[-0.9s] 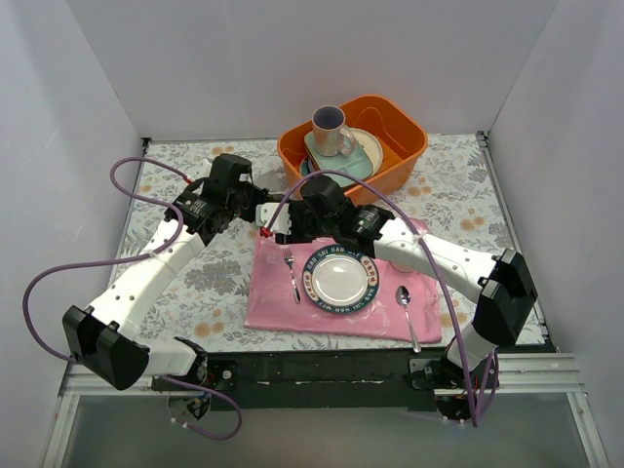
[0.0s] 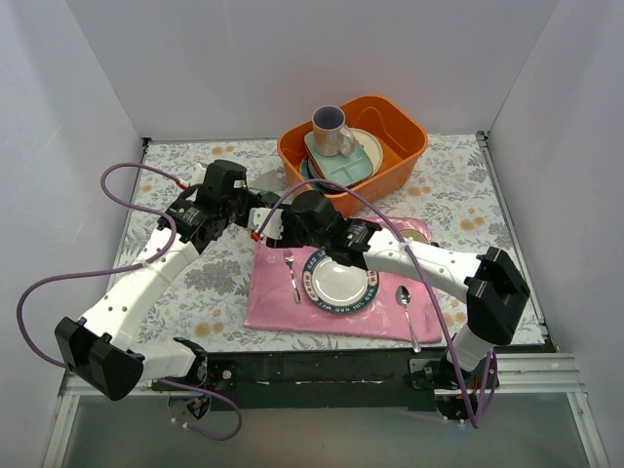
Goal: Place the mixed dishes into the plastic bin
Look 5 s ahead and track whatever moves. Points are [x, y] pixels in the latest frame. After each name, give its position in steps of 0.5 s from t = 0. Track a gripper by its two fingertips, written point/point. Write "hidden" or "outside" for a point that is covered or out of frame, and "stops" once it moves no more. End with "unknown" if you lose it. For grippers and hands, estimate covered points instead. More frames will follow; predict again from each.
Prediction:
dark green mug: [268, 202] [262, 204] hidden [270, 207] [291, 179] [332, 147] [331, 151] [332, 157] [336, 158] [335, 160] [330, 162]
robot's left gripper: [266, 204]/[267, 202] [262, 204]/[263, 202] [262, 220]/[267, 209] [240, 224]/[254, 194] [230, 200]/[238, 166] [233, 196]/[240, 163] [236, 203]/[244, 171] [238, 207]/[249, 175] [239, 220]/[248, 189] [253, 223]/[259, 193] [253, 234]/[257, 207]
robot's right gripper: [280, 229]/[283, 212] [276, 228]/[277, 222] [278, 232]/[278, 227] [280, 211]/[281, 206] [304, 182]/[306, 177] [345, 148]/[348, 144] [345, 148]/[348, 144] [344, 155]/[347, 151] [348, 158]/[351, 154] [350, 159]/[352, 156] [348, 164]/[357, 150]

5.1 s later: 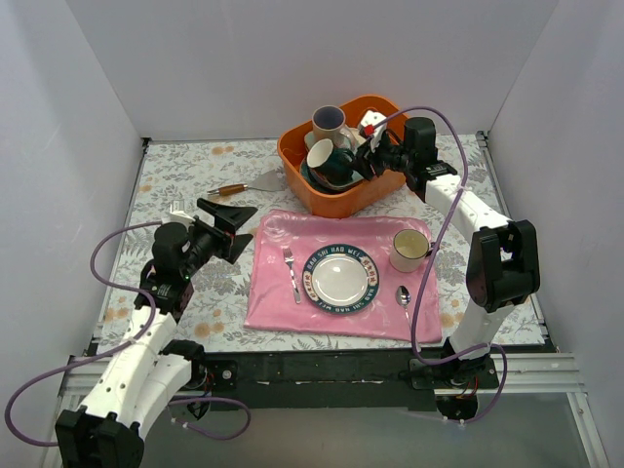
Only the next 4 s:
robot's left gripper: [251, 234]/[255, 208] [250, 234]/[255, 208] [255, 221]/[261, 191] [211, 214]/[243, 206] [175, 192]/[214, 186] [167, 161]/[206, 151] [166, 160]/[205, 150] [165, 158]/[204, 147] [163, 155]/[202, 144]
robot's right gripper: [348, 164]/[357, 149] [347, 165]/[357, 149] [352, 163]/[364, 143] [363, 165]/[375, 144] [407, 146]/[439, 123] [460, 141]/[505, 136] [471, 147]/[518, 145] stops

